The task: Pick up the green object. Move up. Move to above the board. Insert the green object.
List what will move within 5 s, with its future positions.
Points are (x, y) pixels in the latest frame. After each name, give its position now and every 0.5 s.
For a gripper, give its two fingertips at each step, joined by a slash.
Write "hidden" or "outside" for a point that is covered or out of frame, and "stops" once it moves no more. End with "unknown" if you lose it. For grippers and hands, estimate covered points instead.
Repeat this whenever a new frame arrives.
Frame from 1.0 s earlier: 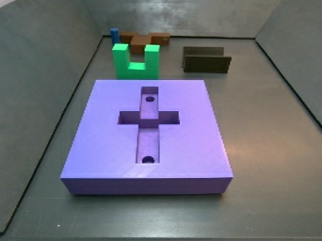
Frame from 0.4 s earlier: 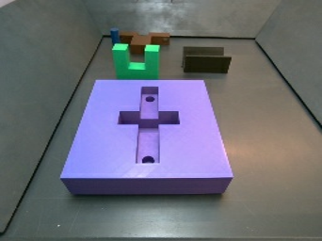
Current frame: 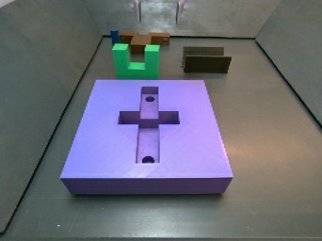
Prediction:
green U-shaped block: (136, 63) (136, 63) (136, 63) (137, 63) (137, 62) (138, 61) (138, 50) (135, 25) (132, 1) hidden hidden
gripper: (177, 24)/(140, 23) (177, 36)/(140, 35) (175, 53)/(138, 51) (173, 60)/(137, 58) (162, 58)/(146, 58) (163, 57)/(147, 57) (161, 58)/(145, 57) (162, 37)/(145, 36) outside outside outside

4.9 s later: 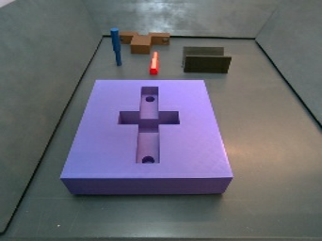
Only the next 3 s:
green U-shaped block: hidden hidden (159, 63) (148, 89) (148, 92) (147, 99) (148, 111)
gripper: outside outside (206, 57)/(180, 58) (181, 79)/(156, 79) (184, 82)/(159, 83) (183, 90)/(158, 91) (181, 105)/(159, 105)

